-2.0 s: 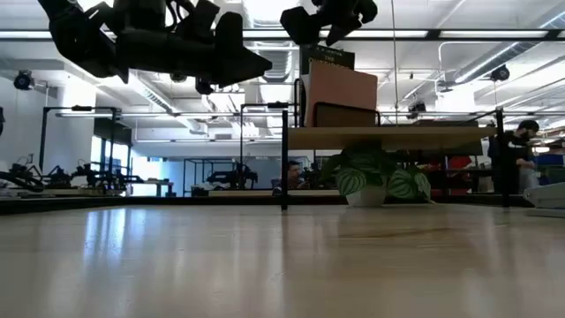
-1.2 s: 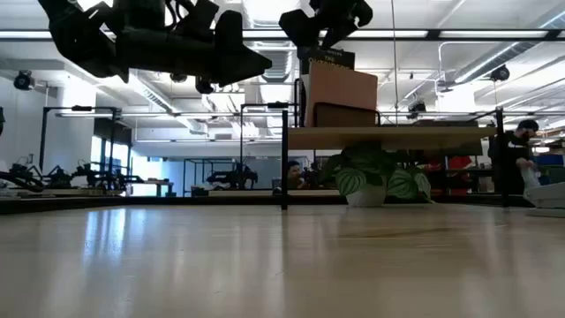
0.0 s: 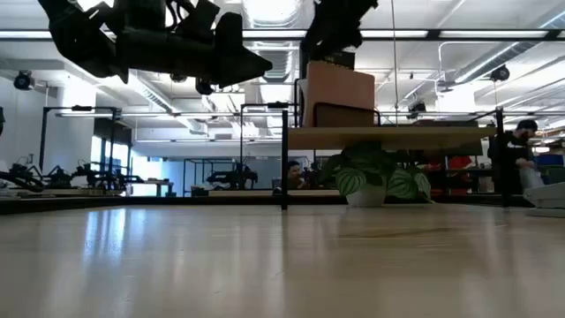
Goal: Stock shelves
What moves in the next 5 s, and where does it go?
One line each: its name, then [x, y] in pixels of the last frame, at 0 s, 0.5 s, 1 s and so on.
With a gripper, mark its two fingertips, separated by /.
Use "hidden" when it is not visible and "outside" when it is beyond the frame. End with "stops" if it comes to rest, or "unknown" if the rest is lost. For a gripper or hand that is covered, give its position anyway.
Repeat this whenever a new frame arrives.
pink spiral notebook: [339, 95] [339, 95] [340, 95] [340, 95] [341, 94] [334, 76] [328, 59] [330, 57] [331, 51] [332, 42] [340, 24]
right gripper: [312, 62]/[303, 55] [318, 67]/[314, 61] [324, 72]/[326, 68] [324, 75]/[327, 71] [323, 72]/[326, 68] [320, 50]/[322, 46] [318, 30]/[320, 27] [319, 27]/[321, 24] [319, 20]/[321, 17] [319, 15]/[321, 11] outside

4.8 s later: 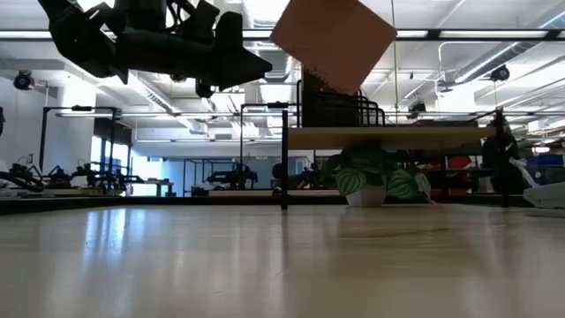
pink spiral notebook: [334, 34] [351, 11] [350, 2] [342, 5] stops
left gripper: [272, 66]/[264, 74] [276, 37]/[275, 48] [268, 6]/[271, 14] [273, 6]/[276, 23] [267, 2]/[273, 16] [268, 2]/[273, 15] [270, 3]/[274, 15] [268, 2]/[273, 13] [260, 1]/[267, 6] [263, 0]/[271, 16] [270, 3]/[277, 27]

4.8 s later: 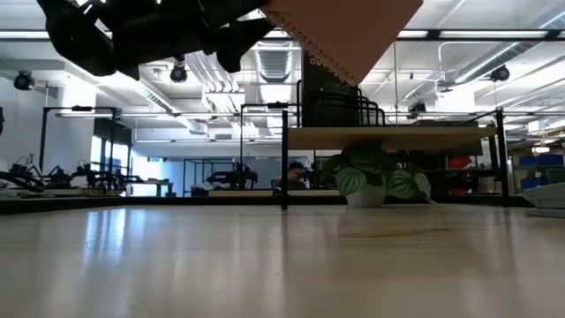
pink spiral notebook: [341, 5] [340, 5] [340, 5] [339, 5] [337, 6] [334, 7] [332, 9] [329, 7] [331, 8] [308, 37] [253, 76]
left gripper: [268, 1]/[275, 25] [273, 6]/[278, 31] [277, 12]/[280, 35] [280, 14]/[282, 34] [285, 10]/[286, 28] [288, 5]/[288, 20] [292, 1]/[290, 11] [283, 0]/[284, 5] [284, 0]/[285, 4] [276, 16]/[274, 21] [235, 58]/[231, 61]

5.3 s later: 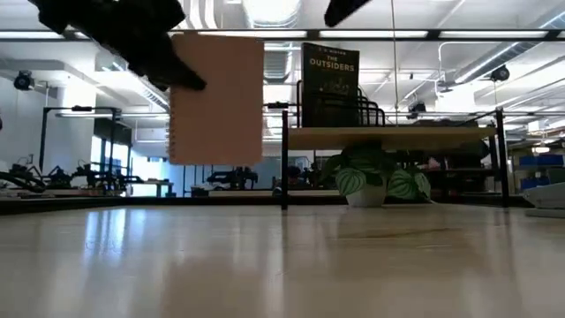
pink spiral notebook: [216, 100] [185, 117] [160, 127] [114, 157] [76, 173] [67, 184] [59, 196] [57, 201] stops
left gripper: [206, 86]/[201, 87] [177, 102]/[174, 103] [159, 117]/[158, 115] [122, 149]/[125, 145] [87, 173]/[93, 170] [73, 194]/[81, 189] [64, 207]/[72, 200] [127, 160]/[128, 152] [205, 111]/[201, 103] [267, 72]/[265, 64] [298, 38]/[292, 39]
right gripper: [330, 26]/[325, 21] [312, 123]/[306, 116] [287, 137]/[283, 132] [292, 139]/[287, 134] [287, 153]/[282, 147] [281, 155]/[275, 150] [282, 159]/[275, 154] [297, 147]/[291, 141] [325, 136]/[319, 131] [367, 136]/[362, 131] [394, 121]/[388, 116]

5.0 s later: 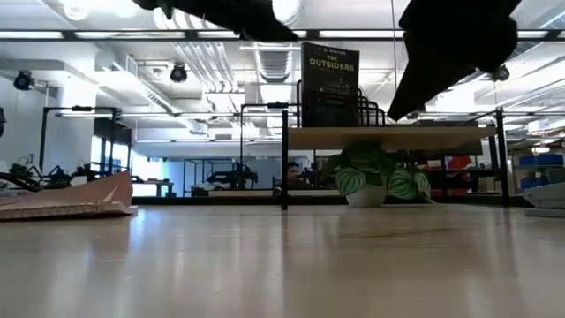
dark paperback book The Outsiders: [330, 86] [330, 86] [330, 86] [330, 86] [330, 86] [332, 86] [333, 82] [325, 61] [309, 33] [277, 24] [223, 39]
left gripper: [298, 38]/[292, 39] [309, 37]/[302, 41] [319, 55]/[314, 60] [320, 54]/[316, 58] [321, 55]/[318, 57] [321, 55]/[319, 57] [321, 49]/[319, 52] [315, 26]/[313, 29] [305, 3]/[302, 5] outside outside
right gripper: [394, 121]/[388, 116] [387, 113]/[382, 109] [384, 111]/[379, 106] [378, 107]/[373, 101] [362, 102]/[357, 97] [358, 107]/[351, 101] [355, 107]/[350, 100] [357, 107]/[352, 101] stops

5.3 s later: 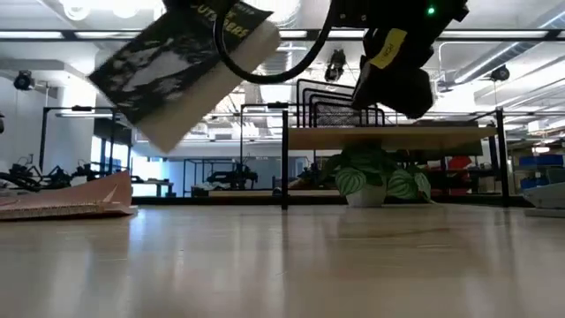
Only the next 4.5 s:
dark paperback book The Outsiders: [183, 65] [91, 108] [81, 137] [74, 164] [79, 180] [84, 193] stops
left gripper: [184, 16]/[187, 14] [135, 49]/[139, 47] [135, 99]/[139, 97] [135, 141]/[140, 138] [137, 150]/[143, 143] [146, 155]/[152, 146] [181, 145]/[183, 138] [216, 136]/[214, 131] [227, 154]/[225, 148] [231, 173]/[230, 168]
right gripper: [358, 110]/[352, 105] [347, 108]/[343, 102] [343, 109]/[338, 104] [340, 111]/[335, 105] [340, 112]/[335, 106] [347, 115]/[342, 109] [382, 124]/[376, 117] [417, 132]/[411, 126] [414, 110]/[407, 102] [404, 85]/[395, 75]

